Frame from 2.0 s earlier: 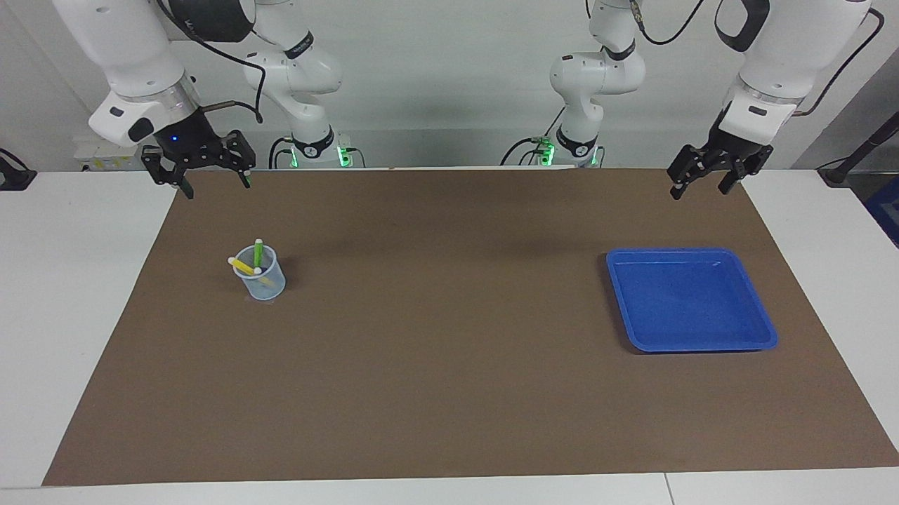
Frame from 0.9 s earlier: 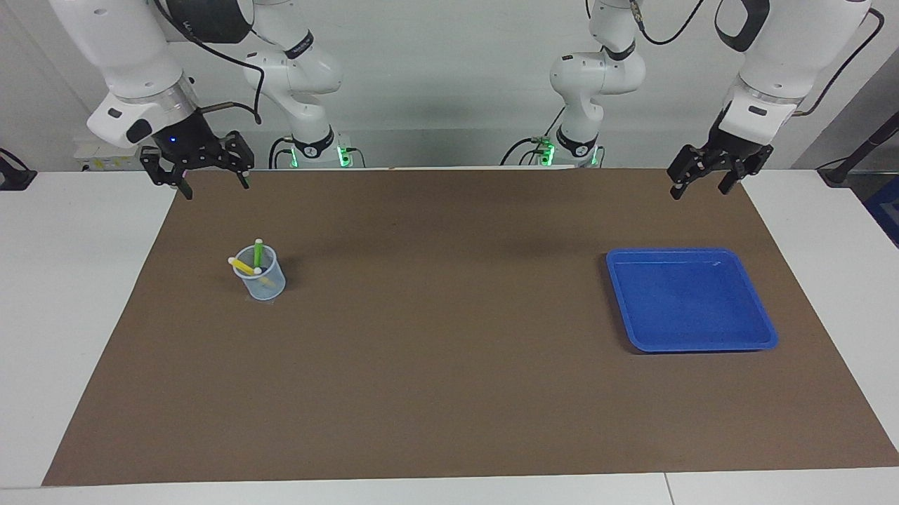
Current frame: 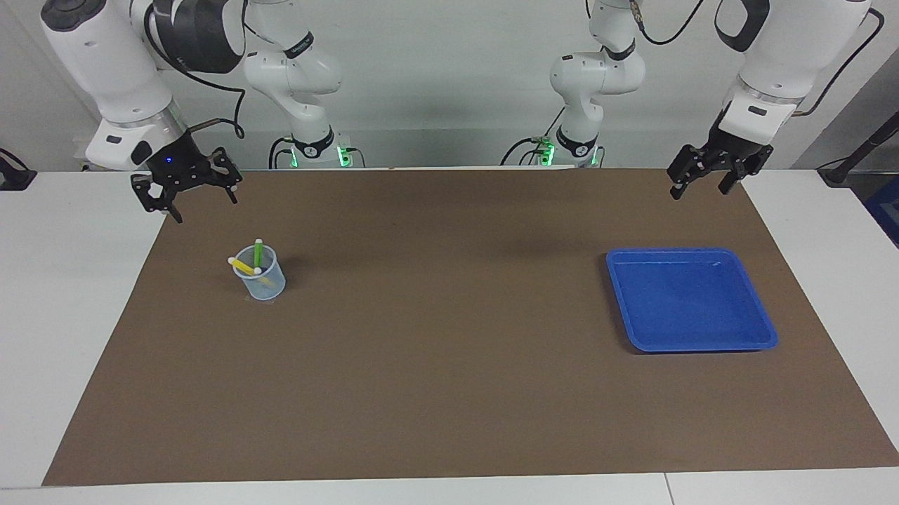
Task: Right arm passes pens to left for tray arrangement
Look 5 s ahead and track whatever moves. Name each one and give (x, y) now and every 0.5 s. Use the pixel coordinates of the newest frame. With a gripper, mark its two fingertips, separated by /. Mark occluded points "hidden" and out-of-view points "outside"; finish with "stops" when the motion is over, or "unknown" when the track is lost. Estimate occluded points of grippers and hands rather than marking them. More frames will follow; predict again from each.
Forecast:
yellow pen: (251, 272) (251, 272) (251, 272) (251, 272) (251, 272) (250, 270) (243, 251) (263, 228) (346, 215) (415, 206) (450, 200)
robot's left gripper: (678, 195)/(723, 190) (678, 195)/(723, 190) (671, 196)/(715, 192) (669, 196)/(713, 192) (626, 196)/(667, 194) (588, 181)/(622, 179) (562, 181)/(583, 178) (554, 191)/(561, 180) (545, 198)/(539, 180) (518, 204)/(505, 184) (493, 202)/(484, 182)
robot's right gripper: (181, 218)/(232, 201) (194, 241)/(231, 212) (222, 264)/(237, 239) (233, 272)/(241, 254) (230, 273)/(237, 256) (234, 269)/(237, 262) (226, 258)/(229, 252) (223, 210)/(228, 204) (328, 202)/(334, 196) (399, 186)/(406, 181) (436, 181)/(443, 177)

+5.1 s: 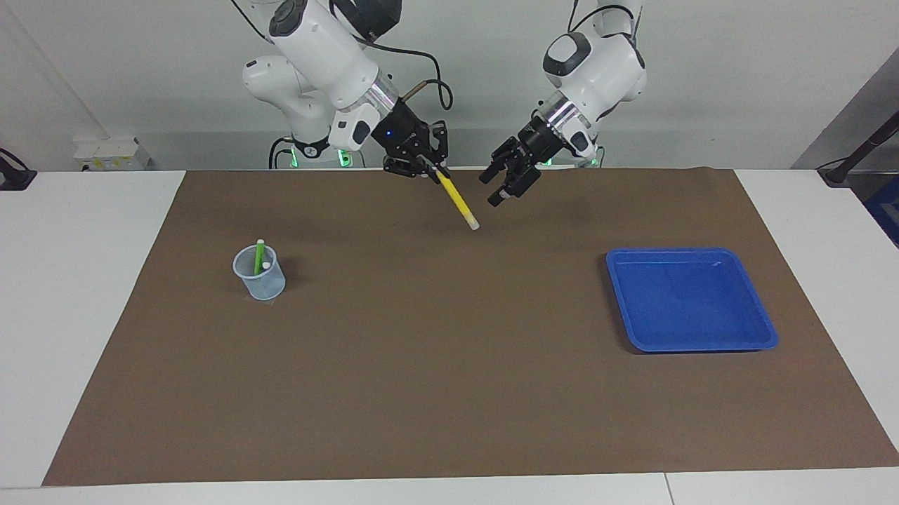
yellow pen: (458, 199) (471, 194) (472, 194) (472, 194) (472, 193) (471, 191) (472, 191) (496, 197) (542, 208) (601, 221) (637, 249)
robot's left gripper: (492, 203)/(482, 182) (479, 204)/(468, 181) (461, 196)/(453, 174) (463, 193)/(459, 174) (461, 190)/(459, 180) (459, 188)/(459, 184) (460, 188)/(460, 184) (475, 193)/(478, 190) (532, 202)/(538, 201) (594, 212)/(601, 212) (630, 239)/(637, 238)
robot's right gripper: (440, 180)/(448, 175) (453, 174)/(460, 170) (454, 174)/(462, 170) (455, 175)/(462, 171) (454, 175)/(461, 170) (453, 175)/(460, 171) (452, 176)/(462, 170) (401, 200)/(440, 176) (325, 232)/(364, 208) (269, 258)/(296, 243) (257, 269)/(277, 258)

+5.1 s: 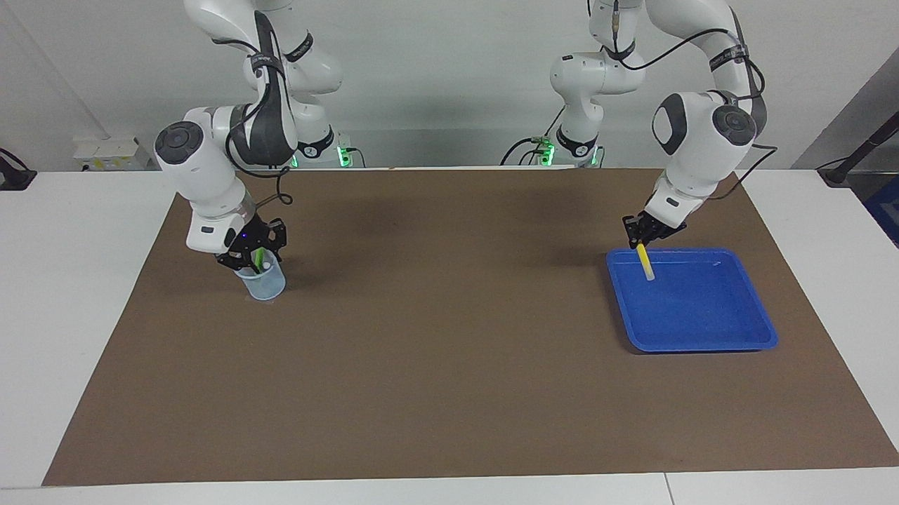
yellow pen: (643, 258) (649, 282) (651, 298) (650, 304) stops
purple pen: (265, 276) (265, 276) (261, 271) (245, 240) (299, 223) (375, 219) (446, 223) (482, 222) (499, 220) stops
robot's left gripper: (633, 247)/(641, 247) (640, 274)/(647, 273) (640, 290)/(648, 289) (642, 298)/(651, 297) (626, 298)/(657, 291) (630, 287)/(655, 276) (619, 277)/(625, 252) (585, 264)/(577, 233) (537, 245)/(528, 214) (517, 234)/(507, 203) (513, 235)/(500, 206)
robot's right gripper: (257, 270)/(278, 259) (259, 270)/(275, 261) (260, 268)/(268, 264) (232, 235)/(241, 231) (289, 218)/(298, 214) (365, 217)/(373, 215) (426, 220)/(434, 218) (460, 217)/(466, 215) (481, 210)/(486, 209) stops

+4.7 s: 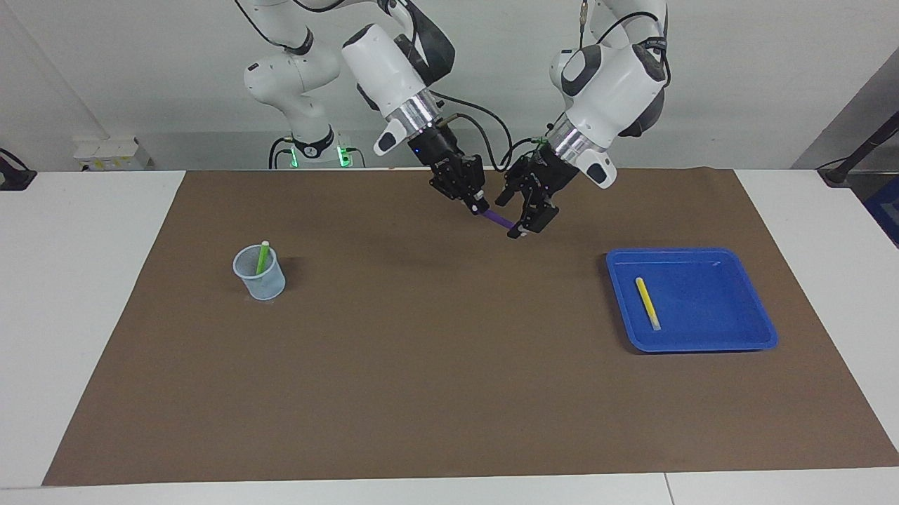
purple pen: (500, 220) (500, 220) (500, 220) (500, 220) (503, 219) (511, 210) (566, 205) (636, 215) (667, 242) (675, 265) (677, 278)
robot's left gripper: (512, 236)/(500, 206) (514, 236)/(500, 208) (506, 240)/(493, 216) (500, 234)/(495, 224) (500, 229)/(497, 224) (500, 221)/(500, 215) (560, 214)/(565, 211) (631, 215)/(638, 215) (661, 242)/(668, 241) (670, 269)/(677, 268) (672, 292)/(679, 291)
robot's right gripper: (480, 213)/(485, 211) (480, 213)/(485, 211) (480, 213)/(485, 211) (479, 213)/(485, 211) (481, 212)/(487, 210) (469, 213)/(490, 207) (428, 223)/(463, 213) (348, 230)/(387, 225) (268, 234)/(306, 235) (246, 233)/(275, 242) (252, 241)/(276, 250)

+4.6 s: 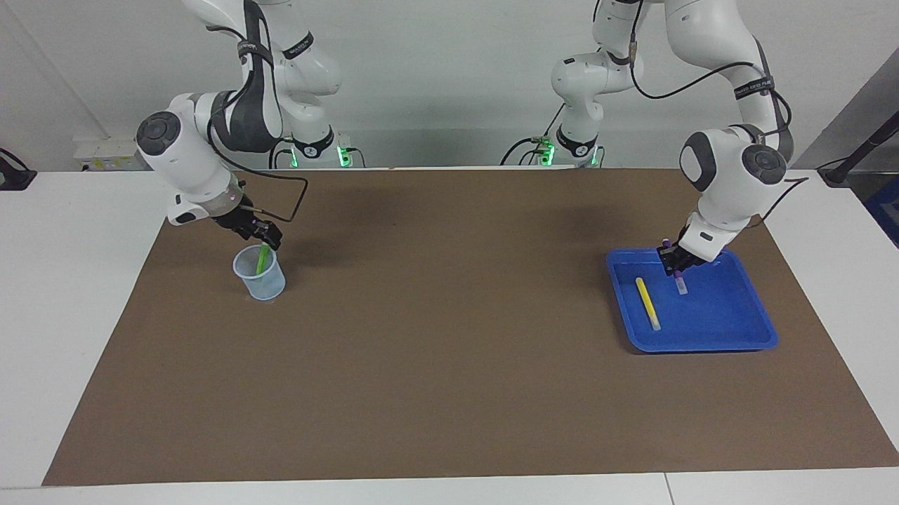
purple pen: (676, 269) (678, 280) (680, 291) (681, 300) stops
green pen: (260, 268) (260, 268) (260, 268) (261, 268) (267, 260) (252, 233) (305, 226) (375, 216) (416, 220) (457, 230) (472, 234)
robot's left gripper: (670, 274)/(677, 274) (674, 294)/(681, 293) (675, 303)/(682, 302) (663, 299)/(685, 296) (668, 291)/(690, 288) (657, 278)/(685, 266) (641, 267)/(655, 248) (590, 250)/(601, 225) (538, 241)/(547, 213) (496, 241)/(503, 211) (470, 241)/(478, 212)
robot's right gripper: (249, 237)/(276, 246) (252, 241)/(276, 250) (258, 241)/(275, 248) (264, 243)/(270, 246) (265, 235)/(272, 236) (245, 206)/(254, 205) (288, 202)/(296, 199) (357, 193)/(364, 189) (391, 203)/(396, 198) (430, 214)/(434, 209) (444, 222)/(447, 217)

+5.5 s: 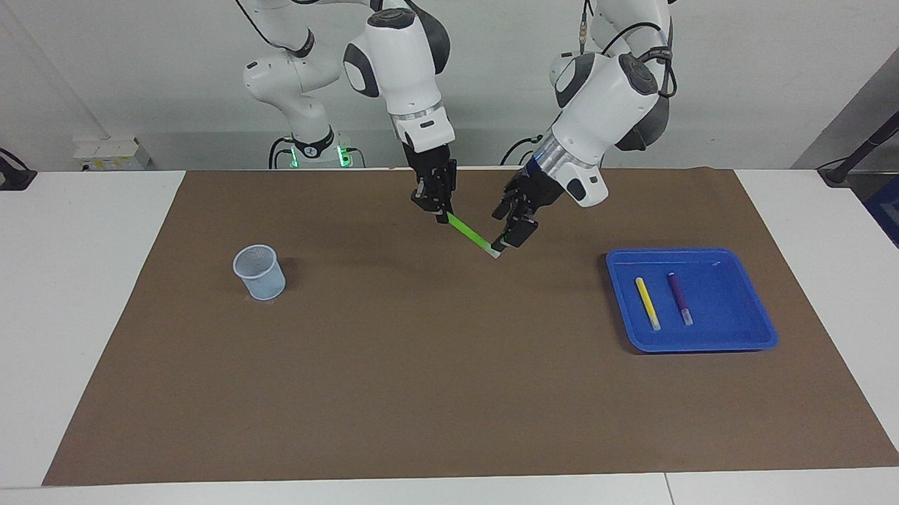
green pen: (472, 234) (472, 234) (472, 234) (472, 235) (472, 235) (472, 233) (486, 229) (554, 230) (622, 231) (682, 232) (708, 253)
robot's left gripper: (497, 249)/(496, 220) (496, 260)/(492, 233) (481, 257)/(477, 232) (475, 255)/(473, 234) (467, 248)/(466, 239) (468, 245)/(468, 238) (472, 238)/(474, 233) (554, 235)/(559, 232) (620, 237)/(627, 235) (676, 237)/(684, 236) (705, 259)/(712, 259)
robot's right gripper: (444, 222)/(448, 217) (444, 222)/(448, 217) (444, 222)/(447, 217) (443, 223)/(447, 218) (443, 223)/(447, 218) (444, 221)/(448, 216) (437, 227)/(453, 210) (362, 251)/(398, 226) (297, 248)/(339, 226) (229, 224)/(274, 207) (201, 200)/(249, 185)

